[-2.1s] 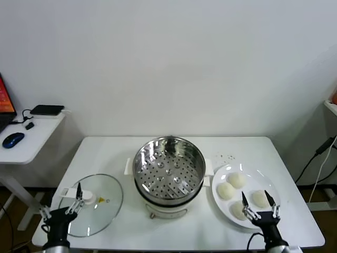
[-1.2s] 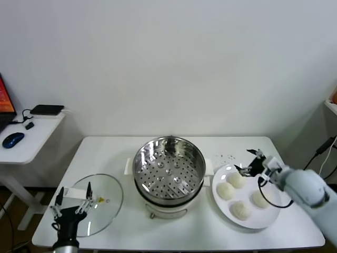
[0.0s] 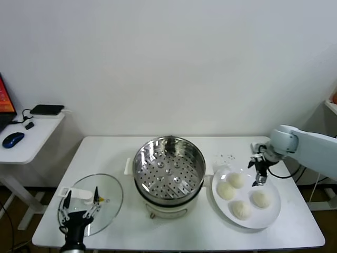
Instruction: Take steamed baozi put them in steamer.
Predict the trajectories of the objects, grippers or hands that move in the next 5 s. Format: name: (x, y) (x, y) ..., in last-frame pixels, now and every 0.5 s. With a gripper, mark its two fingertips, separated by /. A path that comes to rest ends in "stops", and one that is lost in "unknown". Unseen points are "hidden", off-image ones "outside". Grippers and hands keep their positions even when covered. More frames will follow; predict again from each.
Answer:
white baozi: (237, 180) (237, 180) (237, 180) (237, 178) (233, 164) (212, 146) (179, 147) (168, 151) (168, 154) stops
robot's right gripper: (248, 167)/(251, 185) (239, 168)/(242, 185) (237, 170)/(240, 186) (238, 171)/(241, 183) (233, 153)/(238, 166) (202, 132)/(214, 144) (166, 141)/(181, 147) (160, 148)/(175, 151) (162, 151)/(176, 153) (161, 146)/(181, 149) (179, 141)/(200, 150)

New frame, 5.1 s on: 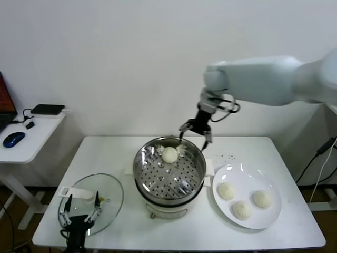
white baozi: (226, 191) (226, 191) (226, 191) (226, 191) (226, 191) (227, 187) (227, 174) (209, 160) (181, 157) (162, 166) (156, 167)
robot's right gripper: (187, 140)/(208, 151) (231, 151)/(244, 170) (235, 172)/(241, 191) (230, 178)/(233, 197) (227, 180)/(230, 199) (228, 180)/(231, 194) (228, 165)/(232, 179) (211, 147)/(215, 162) (174, 150)/(177, 164) (159, 157)/(162, 171) (153, 160)/(154, 173)

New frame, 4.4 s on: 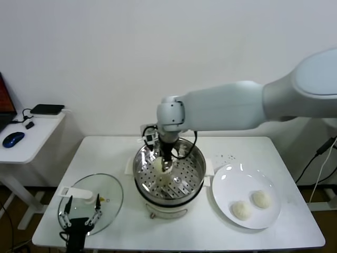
white baozi: (163, 166) (157, 167) (152, 168) stops
white baozi: (241, 210) (241, 210) (241, 210) (241, 210) (241, 210) (241, 210) (241, 210) (241, 210) (239, 204) (223, 172) (188, 169)
robot's right gripper: (162, 157)/(164, 170) (154, 159)/(155, 172) (153, 154)/(155, 173) (189, 136)/(194, 155) (244, 159)/(252, 179) (248, 186)/(254, 208) (244, 197)/(250, 219) (242, 199)/(247, 219) (239, 196)/(243, 210) (221, 161)/(230, 173) (183, 161)/(196, 168)

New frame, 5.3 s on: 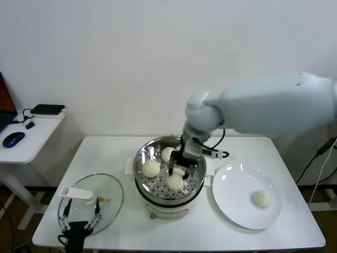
white baozi: (175, 181) (169, 190) stops
white baozi: (262, 199) (262, 199) (262, 199) (262, 199) (262, 199) (262, 199) (262, 199) (261, 199) (258, 193) (251, 167) (214, 147)
robot's right gripper: (171, 174)/(184, 179) (164, 185)/(177, 188) (158, 180)/(180, 186) (202, 145)/(222, 158) (258, 157)/(272, 177) (268, 177)/(278, 197) (267, 186)/(274, 207) (264, 191)/(270, 210) (261, 191)/(265, 205) (253, 162)/(258, 176) (219, 135)/(222, 150)

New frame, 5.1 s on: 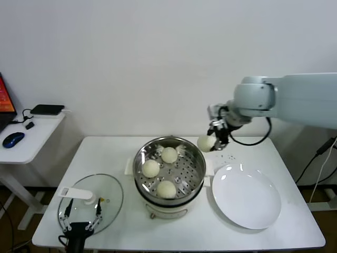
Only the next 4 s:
white baozi: (206, 143) (190, 155) (184, 168) stops
robot's right gripper: (212, 135)/(215, 150) (194, 147)/(196, 161) (188, 159)/(190, 173) (187, 155)/(189, 175) (203, 127)/(200, 147) (215, 108)/(202, 125) (212, 95)/(193, 108) (240, 171)/(221, 177) (258, 203)/(237, 204)

